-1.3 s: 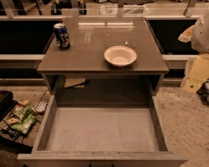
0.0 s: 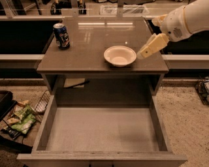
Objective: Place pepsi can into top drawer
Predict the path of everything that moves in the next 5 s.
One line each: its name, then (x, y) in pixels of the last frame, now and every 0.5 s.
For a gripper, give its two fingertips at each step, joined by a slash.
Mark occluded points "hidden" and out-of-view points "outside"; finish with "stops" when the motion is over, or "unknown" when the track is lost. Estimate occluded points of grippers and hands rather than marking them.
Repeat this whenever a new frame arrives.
blue pepsi can: (62, 36) (62, 36) (62, 36) (62, 36) (62, 36) (62, 36) (62, 36) (62, 36) (61, 36) (62, 32) (68, 27)
robot gripper: (139, 56)/(153, 21) (126, 48)/(145, 13) (115, 43)/(136, 11) (99, 40)/(123, 13) (74, 36)/(101, 14) (65, 36)/(89, 18) (56, 36)/(78, 21) (50, 37)/(70, 23) (50, 35)/(63, 27) (52, 30)/(64, 21) (57, 24)/(70, 15)

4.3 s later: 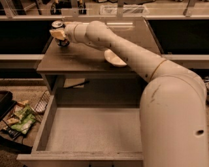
blue pepsi can: (60, 34) (66, 29) (76, 32) (87, 56) (95, 75) (101, 91) (106, 107) (106, 107) (105, 106) (105, 108) (106, 110)
robot gripper: (50, 31)/(61, 23) (55, 26)/(68, 17) (64, 30)/(79, 18) (76, 57)/(89, 42) (84, 77)/(96, 61) (92, 93)/(101, 78) (99, 109)/(106, 95) (99, 109)/(106, 95) (98, 109)/(105, 95) (98, 115)/(108, 91) (100, 123)/(113, 87)

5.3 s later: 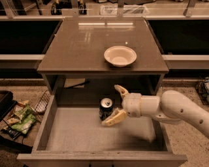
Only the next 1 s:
robot gripper: (103, 124)/(115, 86) (116, 123)/(125, 78) (129, 109)/(137, 55)

